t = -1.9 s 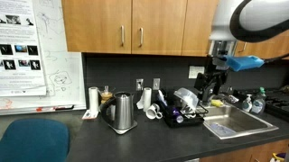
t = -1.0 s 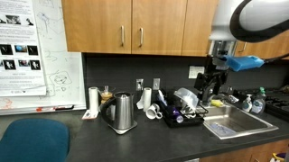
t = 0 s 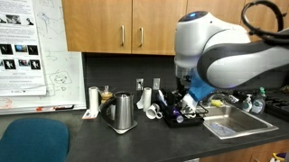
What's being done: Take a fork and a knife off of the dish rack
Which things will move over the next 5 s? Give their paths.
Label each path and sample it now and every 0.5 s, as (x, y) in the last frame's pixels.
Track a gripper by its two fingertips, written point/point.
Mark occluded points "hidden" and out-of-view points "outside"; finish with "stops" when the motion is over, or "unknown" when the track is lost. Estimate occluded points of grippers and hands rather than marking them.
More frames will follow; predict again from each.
gripper: (191, 97)/(177, 107) (185, 88)/(175, 101) (177, 78)/(170, 90) (160, 85)/(151, 95) (162, 89)/(153, 99) (165, 91)/(157, 100) (158, 91)/(150, 100) (160, 91)/(152, 99) (163, 92)/(155, 101) (166, 98)/(158, 107) (166, 95)/(159, 103)

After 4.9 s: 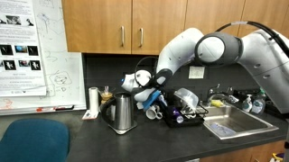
gripper: (166, 96)/(159, 104) (165, 94)/(157, 102) (164, 94)/(157, 102) (167, 92)/(161, 100) (166, 94)/(164, 97) (165, 96)/(165, 96) (164, 97)/(161, 100) (164, 96)/(158, 102) stops

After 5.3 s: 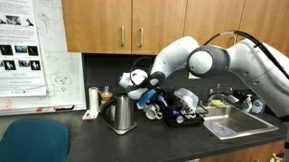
blue plastic fork: (164, 101) (164, 101) (164, 101) (165, 102) (165, 101) (166, 101) (167, 99) (169, 99) (170, 94) (172, 90) (174, 87)
silver metal knife: (164, 106) (164, 106) (164, 106) (165, 106) (165, 105) (166, 104) (167, 101) (168, 100) (169, 97) (170, 94) (171, 92)
gripper: (164, 96)/(156, 104) (167, 98)/(160, 106) (169, 94)/(163, 101) (167, 95)/(163, 99) (166, 96)/(165, 97) (166, 95)/(166, 96) (166, 90)/(166, 90) (165, 88)/(165, 89) (166, 86)/(165, 86) (168, 79)/(168, 80) (169, 75)/(168, 76)

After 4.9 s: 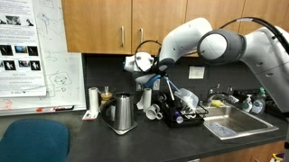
blue plastic fork: (173, 86) (174, 90) (176, 99) (165, 105) (154, 111) (155, 121) (156, 131) (157, 138) stops
silver metal knife: (171, 90) (172, 96) (175, 106) (164, 111) (154, 116) (156, 119) (158, 122) (158, 126) (157, 130) stops
gripper: (169, 75)/(168, 76) (168, 80)/(168, 81) (171, 91)/(171, 91) (162, 97)/(162, 97) (151, 106)/(150, 106) (152, 114)/(151, 115) (154, 115)/(152, 116) (157, 112)/(150, 118) (158, 110)/(147, 118) (154, 103)/(144, 110) (155, 106)/(144, 113)

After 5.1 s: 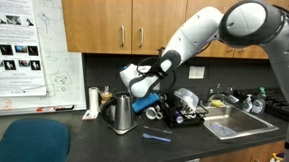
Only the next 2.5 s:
gripper: (156, 111)/(144, 118) (165, 130)/(151, 138) (169, 132)/(155, 140) stops

